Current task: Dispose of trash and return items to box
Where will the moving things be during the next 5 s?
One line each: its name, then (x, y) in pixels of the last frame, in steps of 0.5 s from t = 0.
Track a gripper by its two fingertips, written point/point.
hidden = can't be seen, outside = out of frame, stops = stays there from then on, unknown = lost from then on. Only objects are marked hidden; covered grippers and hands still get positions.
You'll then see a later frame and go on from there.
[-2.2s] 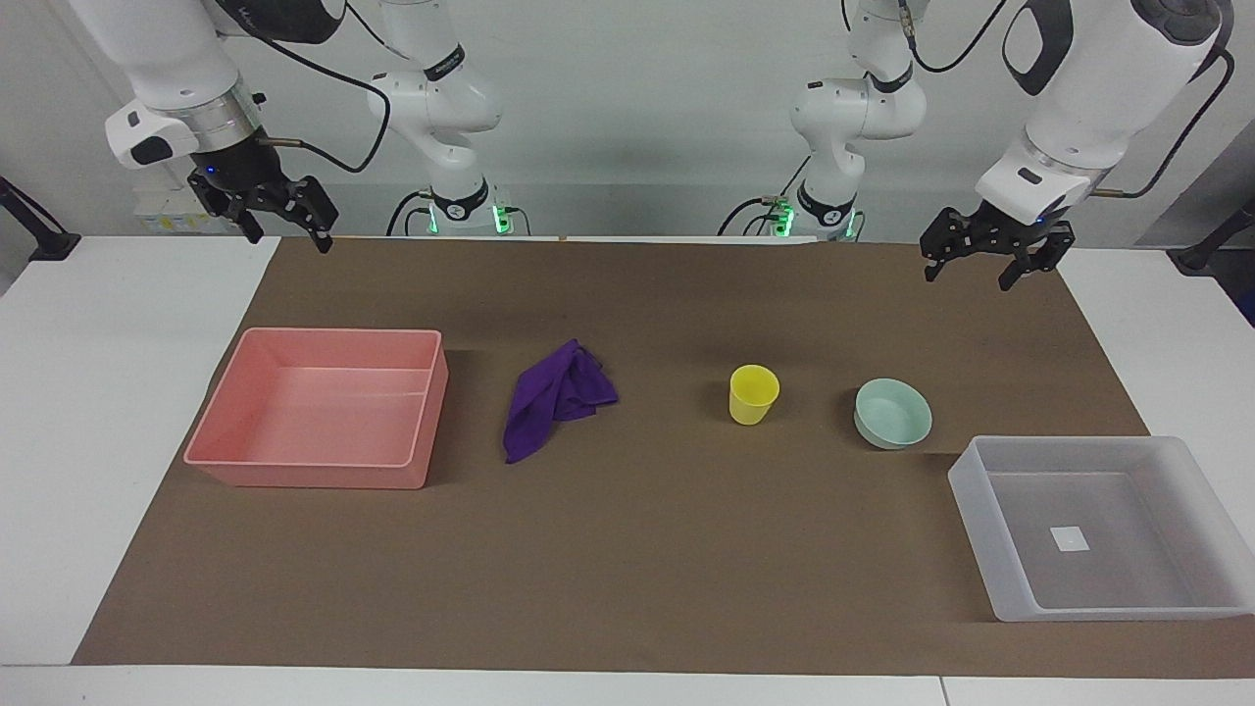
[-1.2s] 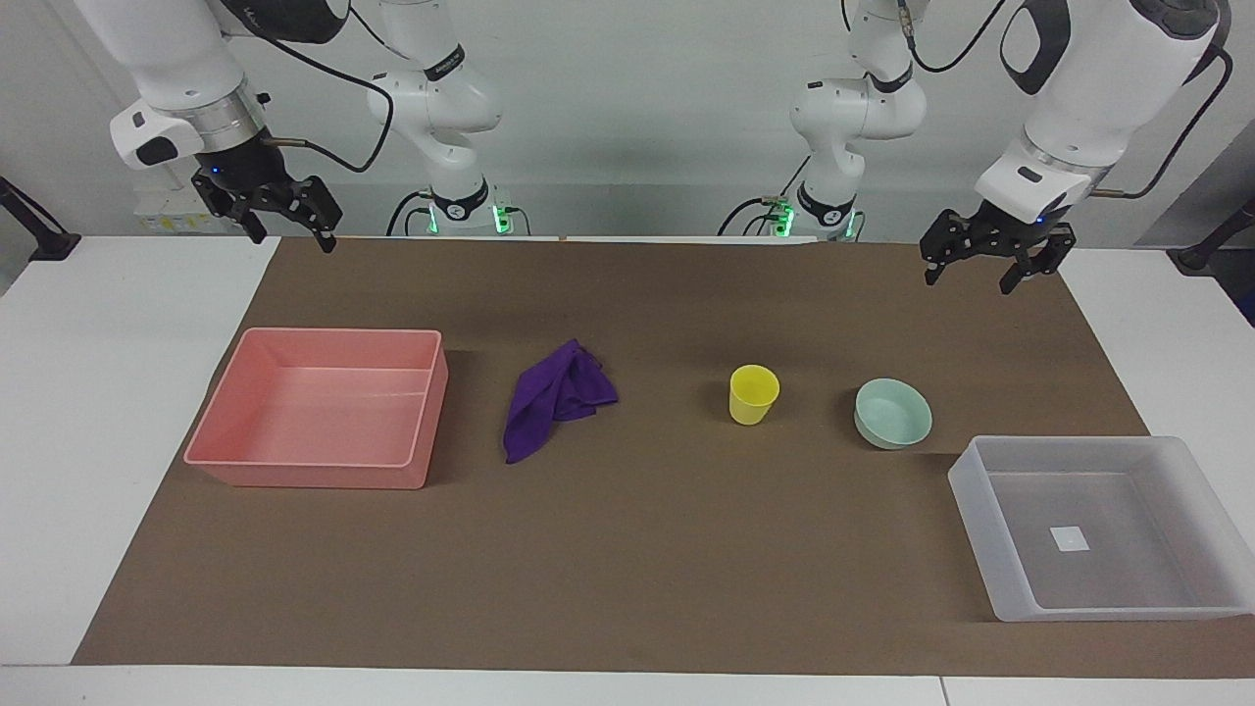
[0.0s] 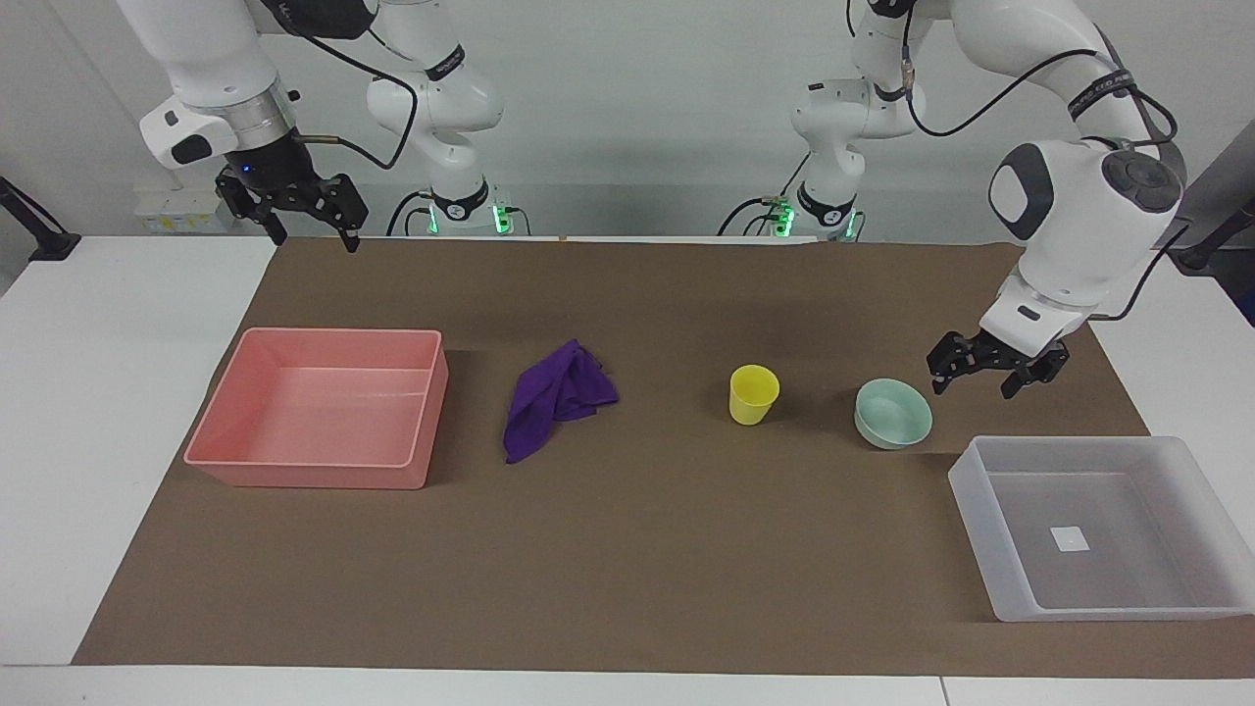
purple cloth: (557, 396) (557, 396) (557, 396) (557, 396) (557, 396) (555, 398) (519, 374) (419, 339) (328, 346) (312, 383) (333, 407)
mint green bowl: (892, 414) (892, 414) (892, 414) (887, 414) (908, 415) (974, 438) (1052, 489) (1096, 526) (1096, 533) (1086, 535) (1082, 537)
robot's left gripper: (939, 398)/(1002, 400) (929, 414)/(985, 414) (903, 421)/(953, 420) (905, 423)/(922, 423) (930, 415)/(932, 415) (1007, 438)/(1009, 438) (1094, 489)/(1096, 489) (1136, 525)/(1138, 525) (1121, 529)/(1123, 528) (1117, 527)/(1120, 526) (1112, 526)/(1145, 515)
robot's right gripper: (283, 248)/(352, 255) (396, 331)/(458, 336) (484, 356)/(541, 358) (536, 380)/(589, 379) (547, 381)/(597, 379) (559, 383)/(580, 384) (539, 357)/(545, 358) (425, 290)/(432, 291) (318, 322)/(325, 323) (319, 379)/(325, 380) (327, 380)/(335, 380)

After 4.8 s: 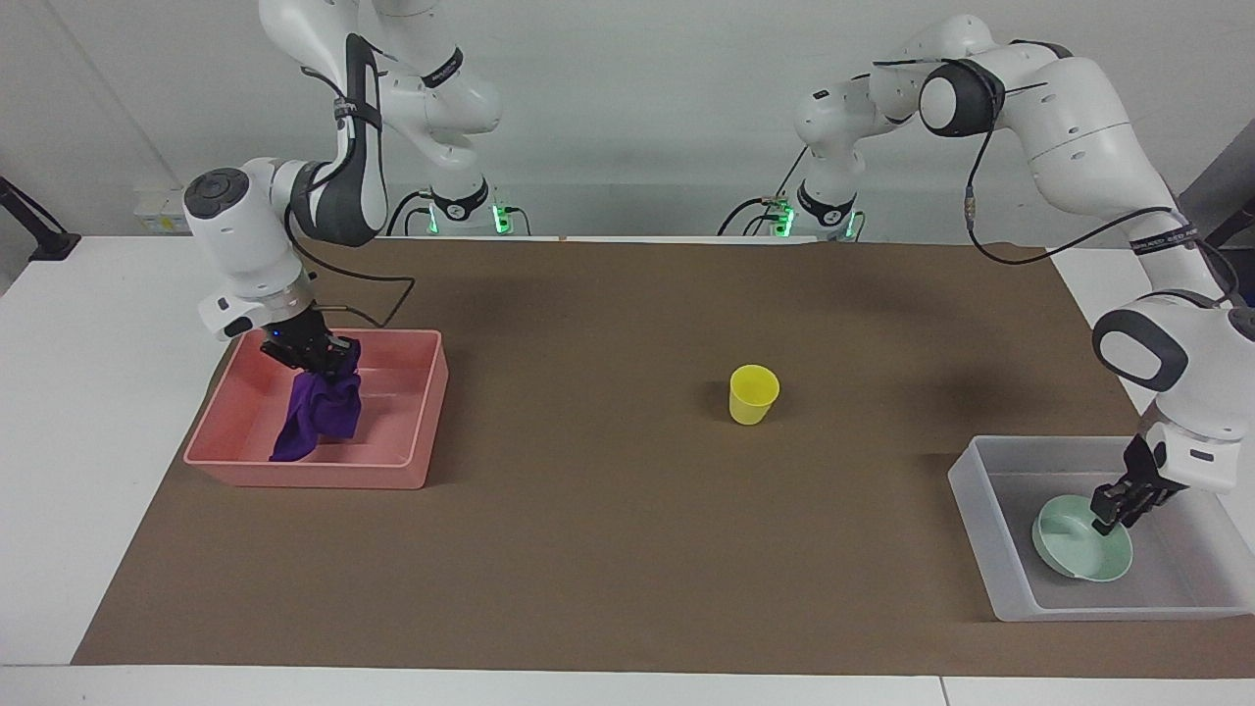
purple cloth: (320, 406) (351, 408) stops
yellow cup: (753, 394) (753, 394) (753, 394) (753, 394) (753, 394) (753, 394) (794, 397) (879, 392) (1034, 395) (1101, 452) (1118, 500)
robot's left gripper: (1108, 529)/(1127, 523) (1110, 498)/(1146, 488) (979, 432)/(1023, 432) (826, 406)/(869, 409) (766, 390)/(806, 395) (754, 400)/(773, 402) (822, 407)/(823, 407) (941, 380)/(943, 380) (1053, 386)/(1055, 385) (1126, 446)/(1127, 446) (1134, 502)/(1135, 501)
robot's right gripper: (324, 380)/(330, 381) (319, 378)/(348, 380) (334, 364)/(389, 372) (282, 286)/(344, 296) (258, 244)/(323, 256) (263, 244)/(328, 256) (269, 243)/(334, 253) (272, 240)/(338, 250) (283, 239)/(350, 247) stops

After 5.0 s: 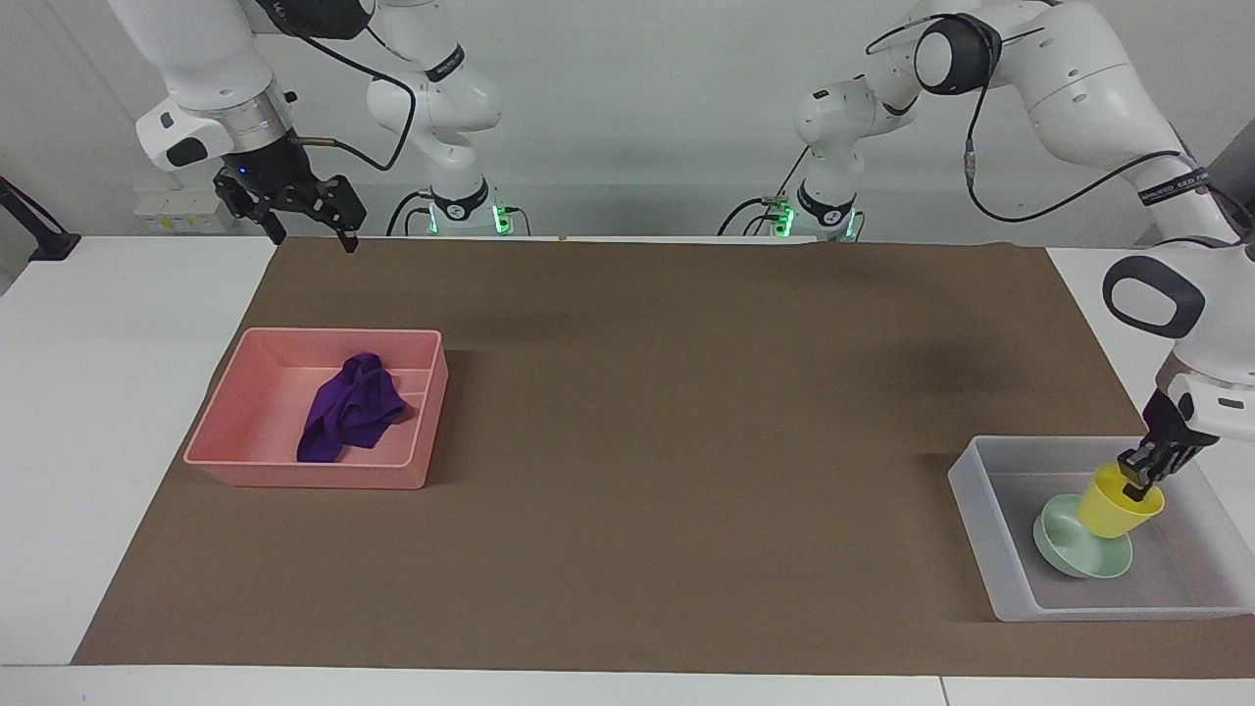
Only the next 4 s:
yellow cup: (1118, 500) (1102, 510) (1091, 515) stops
robot's left gripper: (1134, 501)/(1135, 501) (1120, 506)/(1122, 505) (1105, 510)/(1133, 501) (1061, 477)/(1122, 474) (969, 403)/(1034, 408) (931, 338)/(997, 344) (957, 310)/(1027, 316) (952, 298)/(1020, 304) (953, 291)/(1021, 296)

